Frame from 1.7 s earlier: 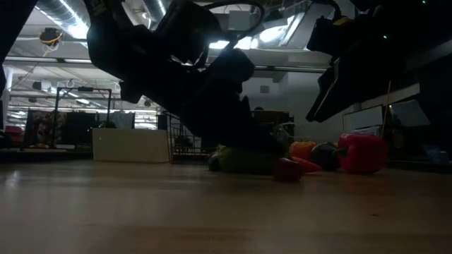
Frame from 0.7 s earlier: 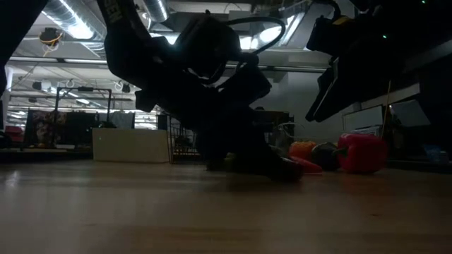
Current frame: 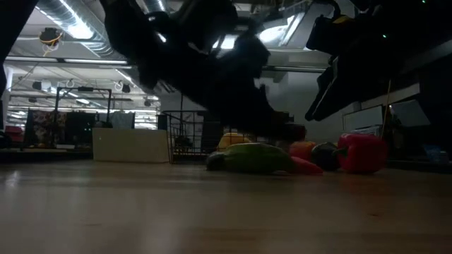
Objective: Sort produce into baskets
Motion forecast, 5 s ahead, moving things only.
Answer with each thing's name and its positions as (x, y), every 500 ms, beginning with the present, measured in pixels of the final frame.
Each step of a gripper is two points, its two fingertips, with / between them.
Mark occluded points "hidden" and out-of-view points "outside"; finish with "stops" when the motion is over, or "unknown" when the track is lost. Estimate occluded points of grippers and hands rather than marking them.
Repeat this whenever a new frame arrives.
small red fruit: (293, 133) (247, 82) (203, 65) (175, 93) (150, 125) hidden hidden hidden hidden hidden hidden
robot's left gripper: (291, 137)/(295, 136) (248, 88)/(250, 86) (205, 65)/(208, 64) (158, 99)/(162, 100) (146, 128)/(150, 129) (145, 137)/(151, 140) (146, 136)/(153, 139) (157, 123)/(164, 126) (164, 111)/(171, 112) (169, 109)/(176, 111) (174, 108)/(180, 110)
robot's right gripper: (313, 105)/(307, 110) (313, 105)/(307, 109) (313, 105)/(307, 109) (313, 105)/(307, 109) (313, 105)/(307, 109) (313, 105)/(307, 109) (303, 103)/(306, 106) (294, 112)/(302, 117) (302, 156)/(306, 151) (297, 166)/(300, 159) (295, 163)/(296, 160)

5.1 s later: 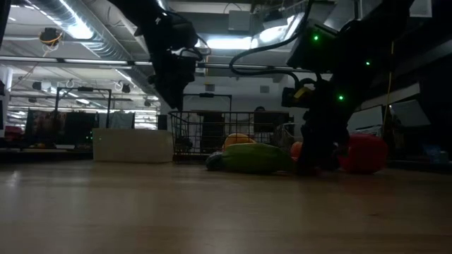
orange carrot: (286, 164) (281, 157) (270, 124) (258, 102) (245, 99) (243, 124) (242, 132) (241, 136) (240, 145) (238, 151) (237, 153)
robot's left gripper: (175, 108)/(181, 110) (175, 108)/(182, 109) (175, 108)/(182, 109) (175, 108)/(182, 109) (176, 108)/(182, 109) (176, 108)/(182, 109) (176, 108)/(182, 109) (176, 108)/(182, 109) (176, 108)/(182, 109) (181, 100)/(187, 101) (199, 95)/(205, 92)
robot's right gripper: (295, 163)/(296, 160) (295, 157)/(296, 155) (294, 119)/(293, 118) (273, 91)/(273, 89) (258, 96)/(259, 96) (258, 126)/(260, 125) (251, 130)/(253, 130) (250, 131)/(254, 130) (253, 129)/(258, 126) (250, 102)/(254, 100) (270, 87)/(272, 84)

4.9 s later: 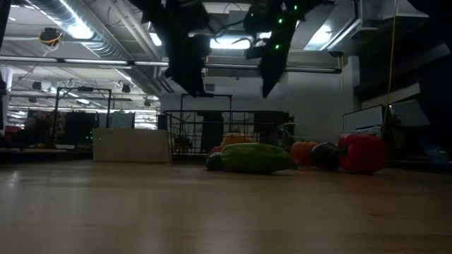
dark green cucumber: (230, 162) (230, 162) (230, 162) (232, 162) (233, 161) (234, 157) (234, 141) (233, 136) (232, 131) (231, 120) (229, 93)
robot's left gripper: (196, 97)/(202, 94) (213, 92)/(221, 84) (205, 135)/(218, 130) (207, 159)/(220, 158) (208, 168)/(221, 168) (208, 168)/(214, 169) (210, 147)/(215, 146) (211, 135)/(216, 134) (212, 135)/(216, 134) (213, 126)/(218, 124) (216, 83)/(220, 80)
robot's right gripper: (266, 91)/(269, 88) (284, 59)/(286, 58) (292, 16)/(290, 20) outside/(295, 2) (312, 29)/(305, 34) (336, 40)/(327, 42) (369, 67)/(360, 66) (378, 82)/(367, 80) (378, 100)/(366, 93) (376, 110)/(362, 99) (380, 110)/(355, 102)

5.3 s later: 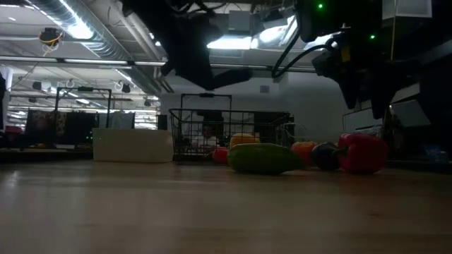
dark green cucumber: (227, 78) (226, 130) (219, 155) stops
red bell pepper: (362, 153) (362, 153) (362, 153) (362, 153) (362, 153) (362, 153) (362, 153) (363, 153) (365, 153) (355, 139) (317, 104)
robot's left gripper: (211, 88)/(215, 87) (203, 95)/(208, 95) stops
robot's right gripper: (379, 110)/(354, 102) (376, 111)/(352, 103) (376, 111)/(352, 103) (372, 112)/(350, 103) (384, 111)/(360, 107) (385, 114)/(359, 119) (377, 124)/(356, 125) (381, 143)/(357, 140) (374, 155)/(353, 149) (367, 147)/(350, 142) (321, 99)/(311, 100)

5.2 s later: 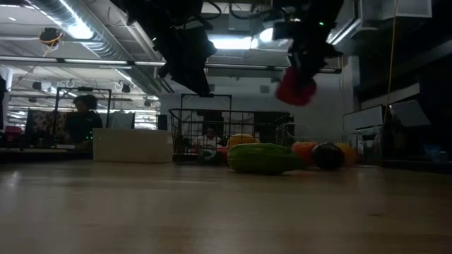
red bell pepper: (296, 87) (260, 90) (252, 112) (247, 121) (243, 121) (243, 121) (243, 116) (244, 89) (253, 70) (249, 79) (249, 110)
robot's right gripper: (296, 85)/(291, 83) (257, 88)/(259, 82) (247, 115)/(253, 107) (241, 122)/(247, 115) (238, 121)/(244, 114) (238, 121)/(245, 114) (238, 121)/(245, 113) (233, 86)/(242, 80) (252, 55)/(255, 51) (243, 79)/(250, 79) (242, 113)/(249, 111)

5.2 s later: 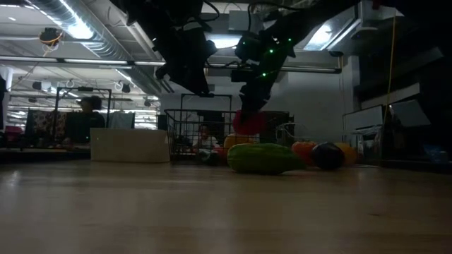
red bell pepper: (249, 122) (250, 128) (250, 133) (251, 138) stops
dark purple eggplant: (328, 156) (328, 156) (328, 156) (328, 156) (328, 156) (328, 156) (328, 156) (328, 156) (327, 156) (323, 143) (321, 134)
robot's right gripper: (242, 117)/(248, 114) (241, 116)/(247, 114) (263, 85)/(267, 90) (311, 58)/(315, 73) (322, 92)/(335, 104) (317, 123)/(335, 132) (314, 141)/(332, 142) (314, 150)/(333, 150) (319, 156)/(336, 155) (320, 154)/(334, 155) (303, 107)/(317, 117)

